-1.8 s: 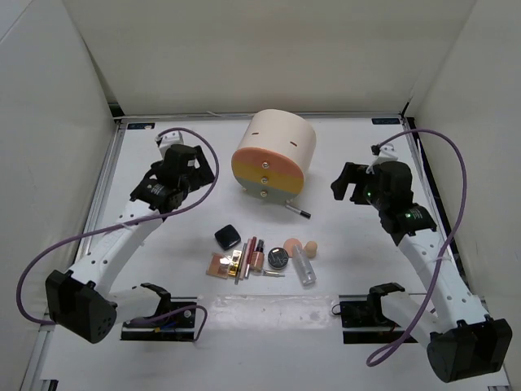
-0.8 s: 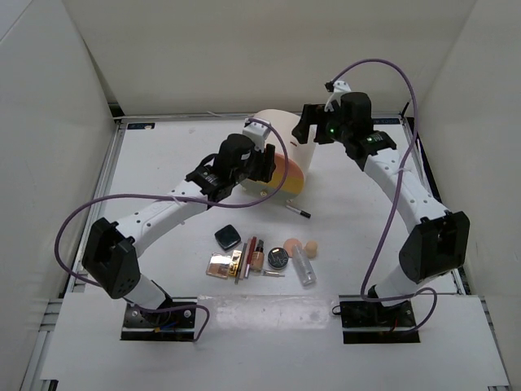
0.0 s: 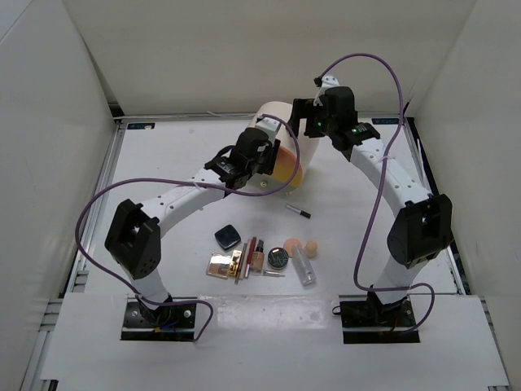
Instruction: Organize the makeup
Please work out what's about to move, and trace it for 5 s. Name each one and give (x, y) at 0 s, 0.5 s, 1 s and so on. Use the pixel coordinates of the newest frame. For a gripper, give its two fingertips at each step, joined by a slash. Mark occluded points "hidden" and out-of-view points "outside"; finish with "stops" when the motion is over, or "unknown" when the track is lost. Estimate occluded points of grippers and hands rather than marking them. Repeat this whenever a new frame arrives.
cream cylindrical makeup organizer: (280, 147) (281, 147) (280, 147) (278, 147) (278, 147) (278, 147) (273, 144) (269, 142) stops
orange drawer: (268, 153) (267, 155) (263, 161) (259, 164) (257, 165) (257, 165) (250, 160) (246, 157) stops
yellow drawer: (267, 169) (267, 169) (267, 169) (266, 169) (265, 169) (265, 169) (259, 166) (256, 164) stops
clear tube with black cap: (298, 211) (298, 211) (298, 211) (298, 211) (298, 211) (298, 211) hidden hidden hidden (297, 182) (276, 143)
robot's left gripper: (259, 155)/(272, 160) (262, 154)/(269, 157) (244, 172)/(251, 175) (227, 179)/(253, 187) (201, 211)/(229, 212) (194, 229)/(222, 228) (195, 230)/(223, 229) (195, 226)/(223, 226) (192, 221)/(221, 220) (195, 221)/(223, 220) (204, 225)/(231, 226)
robot's right gripper: (287, 126)/(312, 125) (289, 125)/(315, 123) (291, 124)/(318, 123) (295, 126)/(322, 124) (316, 178)/(340, 175) (301, 217)/(317, 207) (290, 223)/(307, 207) (291, 220)/(308, 205) (301, 217)/(302, 216) (308, 186)/(310, 185) (257, 149)/(258, 147)

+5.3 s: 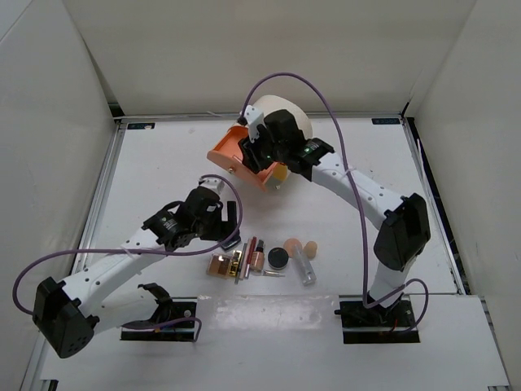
gold lipstick: (234, 263) (234, 263) (234, 263) (234, 263) (234, 263) (234, 263) (234, 263) (233, 261) (230, 244) hidden (241, 148)
robot's left gripper: (212, 230)/(238, 232) (223, 252)/(245, 256) (226, 259)/(239, 262) (231, 258)/(237, 259) (222, 227)/(237, 229) (220, 252)/(240, 256) (226, 255)/(239, 259) (230, 255)/(237, 256) (230, 204)/(237, 205) (237, 133)/(245, 130) (234, 138)/(251, 132)
robot's right gripper: (243, 163)/(252, 154) (260, 158)/(279, 146) (299, 177)/(327, 170) (310, 183)/(342, 179) (316, 183)/(349, 181) (319, 185)/(351, 184) (323, 189)/(355, 188) (325, 190)/(357, 189) (327, 189)/(360, 189) (327, 191)/(359, 191) (326, 194)/(358, 195)

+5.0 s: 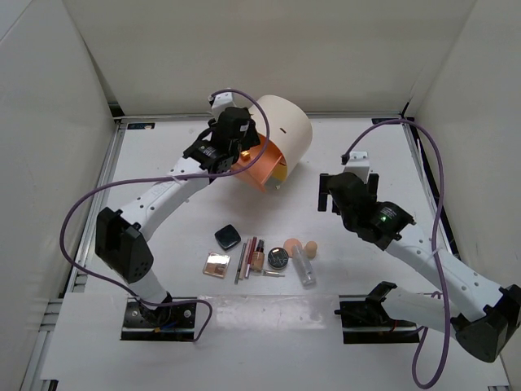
grey makeup pencil: (240, 263) (240, 263) (240, 263) (240, 263) (240, 263) (237, 260) (230, 255) hidden hidden hidden hidden
pale pink makeup stick: (245, 259) (245, 259) (245, 259) (245, 259) (245, 259) (245, 259) (243, 259) (238, 257) stops
red lip pencil with silver cap: (250, 257) (250, 257) (250, 257) (250, 257) (252, 257) (251, 257) (248, 257) (244, 256) (240, 256) stops
foundation bottle: (257, 257) (257, 257) (257, 257) (257, 257) (259, 257) (259, 258) (255, 258) (251, 256) (247, 255) stops
robot's left gripper: (234, 138)/(253, 132) (219, 147)/(248, 141) (218, 250)/(237, 253) (225, 257)/(240, 261) (233, 256)/(245, 259) (239, 258)/(240, 258) (228, 235)/(230, 235) (218, 142)/(220, 141) (232, 131)/(236, 128) (227, 139)/(251, 127) (211, 221)/(230, 218)
robot's right gripper: (326, 195)/(358, 195) (304, 216)/(331, 208) (308, 215)/(338, 212) (316, 215)/(346, 214) (318, 217)/(349, 216) (321, 216)/(352, 216) (323, 214)/(354, 214) (324, 208)/(355, 208) (323, 208)/(354, 208) (327, 208)/(358, 209) (327, 212)/(358, 212)

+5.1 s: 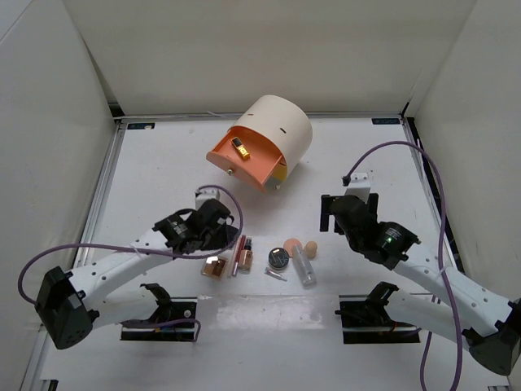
pale pink makeup stick: (234, 257) (234, 257) (233, 256) (232, 252) (230, 237) hidden hidden (244, 169) stops
robot's left gripper: (212, 241)/(226, 240) (224, 257)/(232, 258) (228, 257)/(234, 257) (228, 258)/(232, 258) (219, 213)/(223, 212) (217, 130)/(221, 128) (238, 142)/(250, 138) (229, 143)/(257, 137) (199, 218)/(227, 217) (194, 238)/(222, 235) (192, 240)/(220, 237)
robot's right gripper: (326, 214)/(357, 213) (323, 224)/(352, 222) (323, 224)/(353, 223) (325, 224)/(355, 223) (327, 219)/(358, 218) (325, 212)/(356, 212) (325, 212)/(356, 212) (304, 224)/(329, 213) (267, 280)/(276, 263) (268, 278)/(275, 266) (274, 275)/(274, 274)

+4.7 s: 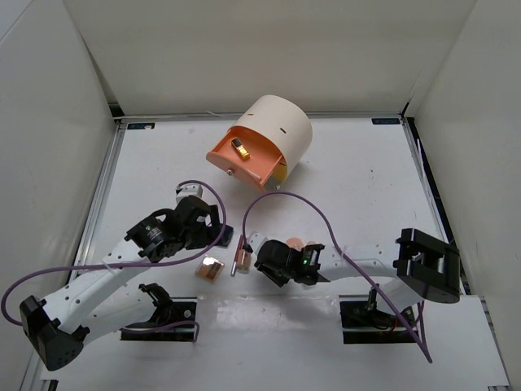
red lip pencil with silver cap: (237, 255) (237, 255) (237, 255) (237, 255) (237, 255) (231, 253) (229, 243) (227, 226) (221, 184) hidden (259, 147)
foundation bottle: (244, 255) (244, 255) (244, 255) (244, 255) (244, 255) (251, 256) (256, 257) (257, 257) (251, 256) (241, 255) (233, 254)
robot's left gripper: (193, 239)/(221, 236) (194, 239)/(222, 237) (202, 236)/(229, 235) (205, 235)/(230, 235) (212, 243)/(233, 244) (220, 255)/(238, 258) (234, 255)/(237, 255) (223, 232)/(226, 232) (215, 146)/(217, 145) (248, 136)/(251, 134) (239, 146)/(264, 135)
robot's right gripper: (271, 276)/(275, 269) (265, 257)/(265, 256) (251, 164)/(252, 162) (244, 157)/(255, 145) (278, 160)/(308, 142) (309, 179)/(340, 169) (311, 181)/(342, 172) (317, 180)/(349, 173) (323, 180)/(356, 175) (324, 179)/(357, 175) (321, 171)/(355, 166)

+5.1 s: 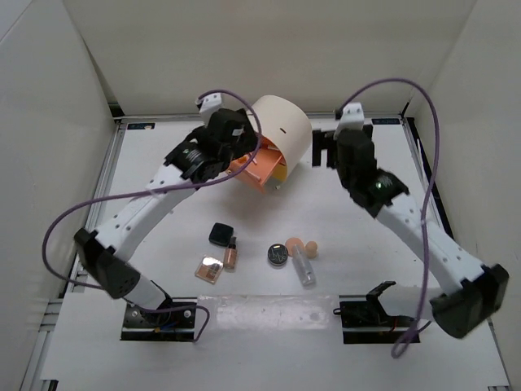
orange drawer: (245, 156) (245, 156) (245, 156) (254, 148) (258, 143) (257, 141) (257, 141) (257, 138) (256, 139) (254, 141) (253, 143)
gold lipstick: (238, 150) (238, 150) (238, 150) (250, 136) hidden hidden hidden hidden hidden hidden hidden
robot's left gripper: (224, 148)/(252, 137) (205, 187)/(233, 189) (220, 181)/(241, 185) (230, 157)/(248, 163) (240, 148)/(263, 156) (239, 156)/(260, 165) (245, 156)/(261, 163) (253, 154)/(258, 156) (244, 164)/(250, 166) (232, 181)/(241, 184) (214, 186)/(239, 191)
robot's right gripper: (319, 147)/(351, 143) (319, 91)/(336, 84) (293, 111)/(301, 105) (285, 118)/(293, 111) (286, 118)/(295, 112) (293, 120)/(302, 115) (293, 121)/(303, 117) (296, 122)/(306, 118) (301, 120)/(312, 117) (304, 123)/(316, 120) (310, 123)/(326, 118)

